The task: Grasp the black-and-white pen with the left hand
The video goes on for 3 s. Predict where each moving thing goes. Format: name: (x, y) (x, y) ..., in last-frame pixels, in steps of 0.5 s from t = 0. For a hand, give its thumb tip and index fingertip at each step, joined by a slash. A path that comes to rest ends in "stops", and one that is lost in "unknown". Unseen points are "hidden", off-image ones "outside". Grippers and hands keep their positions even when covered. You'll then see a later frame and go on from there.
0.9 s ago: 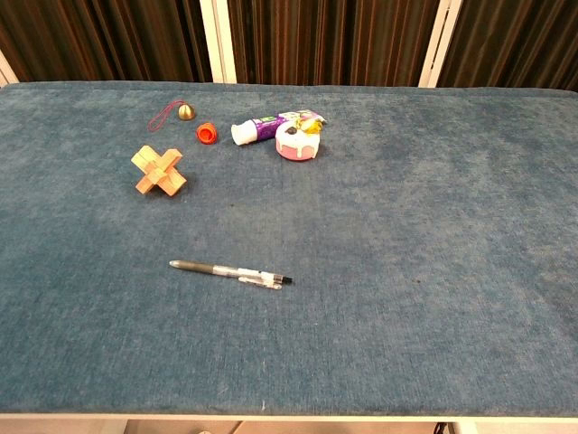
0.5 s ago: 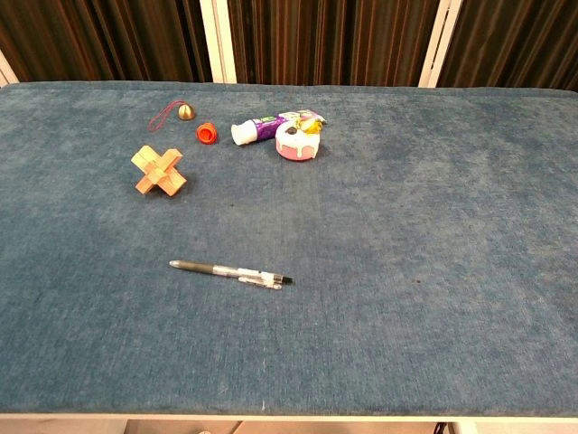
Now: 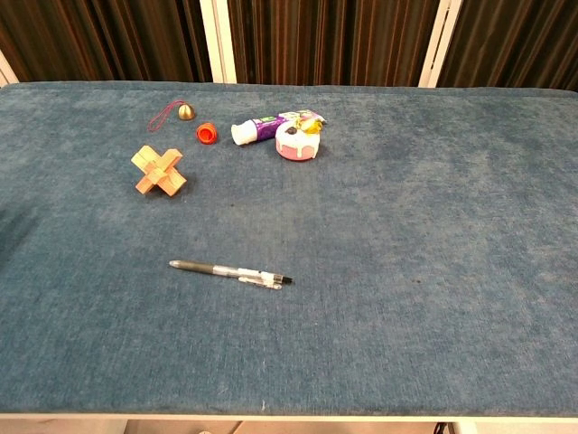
black-and-white pen: (233, 273) (233, 273) (234, 275) (238, 285) (238, 296) (233, 295) (188, 214)
left robot hand: outside (46, 284)/(99, 214) (120, 294)/(160, 240) (175, 302)/(204, 263) (206, 306)/(224, 281) (214, 295)/(224, 282) (169, 210)/(180, 201)

